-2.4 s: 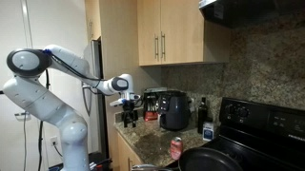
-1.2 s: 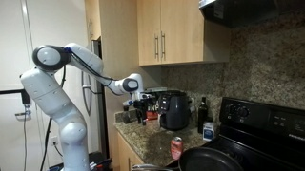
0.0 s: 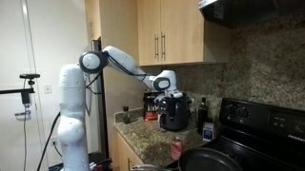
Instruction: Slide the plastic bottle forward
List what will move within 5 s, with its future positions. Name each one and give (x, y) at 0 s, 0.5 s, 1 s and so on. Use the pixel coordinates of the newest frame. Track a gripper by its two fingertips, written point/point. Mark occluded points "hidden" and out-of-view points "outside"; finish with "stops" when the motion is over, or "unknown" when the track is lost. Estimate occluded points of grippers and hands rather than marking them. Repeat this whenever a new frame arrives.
gripper: (172, 121)/(174, 116) (176, 121)/(179, 116) (185, 120)/(191, 115) (187, 121)/(194, 115) (196, 117)/(205, 112) (198, 115)/(207, 109) (200, 115)/(211, 111) (201, 116)/(212, 113) (202, 120)/(214, 118) stops

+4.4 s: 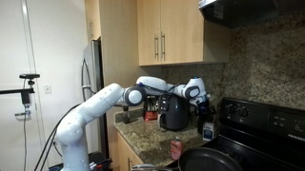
clear plastic bottle with blue label: (208, 130) (208, 130) (208, 130) (208, 130) (208, 130) (208, 130) (208, 130) (208, 130) (205, 131) (199, 133) (190, 133)
gripper: (201, 120)/(213, 119) (201, 119)/(212, 119) (201, 119)/(212, 120) (204, 121)/(215, 123) (202, 120)/(213, 122) (203, 120)/(213, 123) (206, 122)/(212, 123) (206, 122)/(213, 123) (202, 121)/(210, 122) (198, 124)/(205, 124) (186, 124)/(192, 124)

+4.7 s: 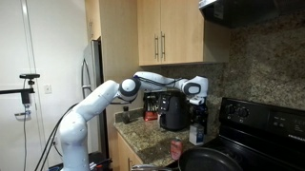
clear plastic bottle with blue label: (197, 133) (186, 133) (175, 133) (170, 134) (167, 137) (162, 142) (158, 148) (158, 149) stops
gripper: (194, 125)/(201, 125) (183, 125)/(188, 124) (172, 124)/(177, 123) (169, 126)/(175, 126) (167, 128)/(171, 127) (160, 132)/(163, 130) (157, 137)/(160, 134) (157, 139)/(160, 136) (157, 141)/(160, 136) (158, 141)/(162, 136) (159, 143)/(162, 137)

